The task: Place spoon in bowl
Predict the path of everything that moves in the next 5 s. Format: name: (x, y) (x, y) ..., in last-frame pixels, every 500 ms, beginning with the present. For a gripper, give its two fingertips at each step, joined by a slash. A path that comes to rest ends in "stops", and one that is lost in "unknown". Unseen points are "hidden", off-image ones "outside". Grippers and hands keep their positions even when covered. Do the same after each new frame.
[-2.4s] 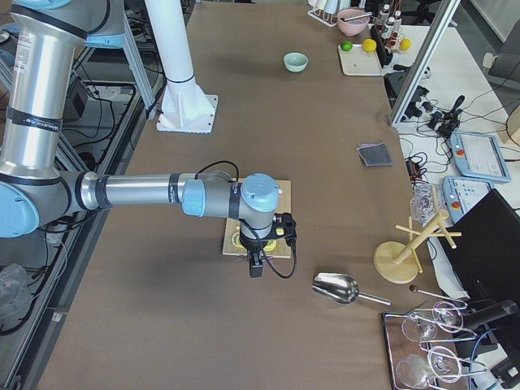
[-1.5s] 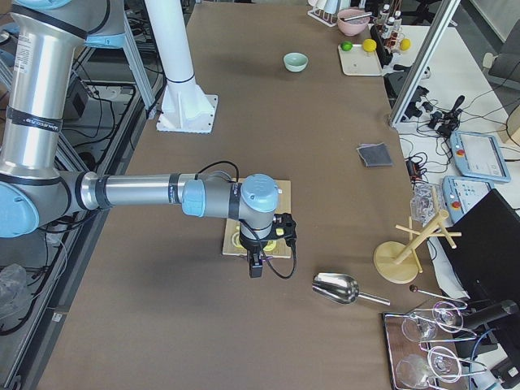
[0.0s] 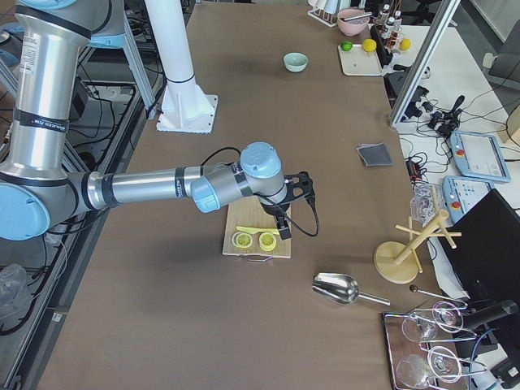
mint green bowl: (296, 62) (296, 62) (296, 62) (296, 62) (296, 63) (296, 64) (296, 72) (295, 83) (288, 97) (284, 105) (284, 106)
robot's left gripper: outside (299, 15)/(294, 19) (301, 37)/(298, 43) (302, 51)/(300, 56) (300, 57)/(299, 59) (299, 61)/(299, 61) (299, 60)/(299, 60) (296, 79)/(296, 79) (288, 95)/(287, 96) (286, 96)/(285, 99) (293, 67)/(290, 74)
robot's right gripper: (280, 209)/(287, 235) (286, 196)/(288, 218) (285, 188)/(285, 209) (288, 185)/(288, 205) stops

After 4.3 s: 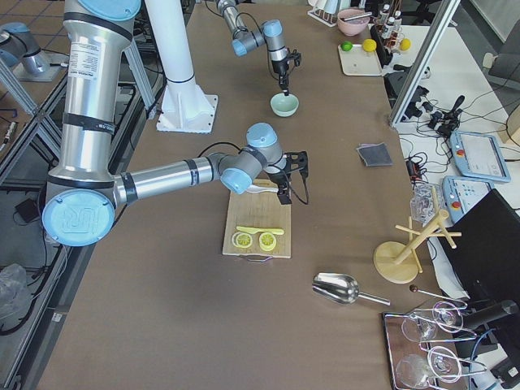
white spoon: (262, 189) (262, 189) (262, 189) (262, 189) (262, 189) (262, 190) (262, 190) (265, 181) (271, 154) (278, 129) (283, 120)
robot's left gripper: (286, 98)/(285, 99) (288, 83)/(286, 88) (299, 44)/(295, 51) (301, 26)/(295, 32) stops
robot's right gripper: (289, 182)/(289, 203) (288, 182)/(288, 203) (280, 181)/(279, 202) (269, 182)/(268, 201) (265, 185)/(264, 201) (266, 184)/(265, 199) (267, 188)/(266, 198) (268, 189)/(268, 191) (276, 164)/(276, 165) (282, 125)/(281, 126) (291, 100)/(290, 101)

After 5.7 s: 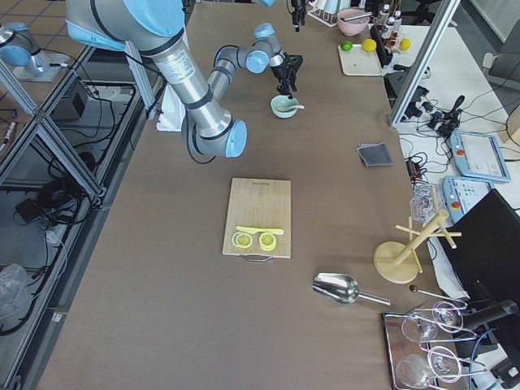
robot's left gripper: (302, 29)/(297, 35) (302, 28)/(297, 34) (307, 11)/(301, 17) outside outside outside outside stops
robot's right gripper: (294, 94)/(291, 99) (297, 87)/(291, 100) (305, 99)/(302, 114) (316, 121)/(318, 137) (307, 171)/(313, 193) (277, 231)/(285, 259) (256, 255)/(260, 285) (255, 254)/(260, 284) (256, 246)/(260, 276) (252, 239)/(256, 267) (251, 238)/(256, 266)

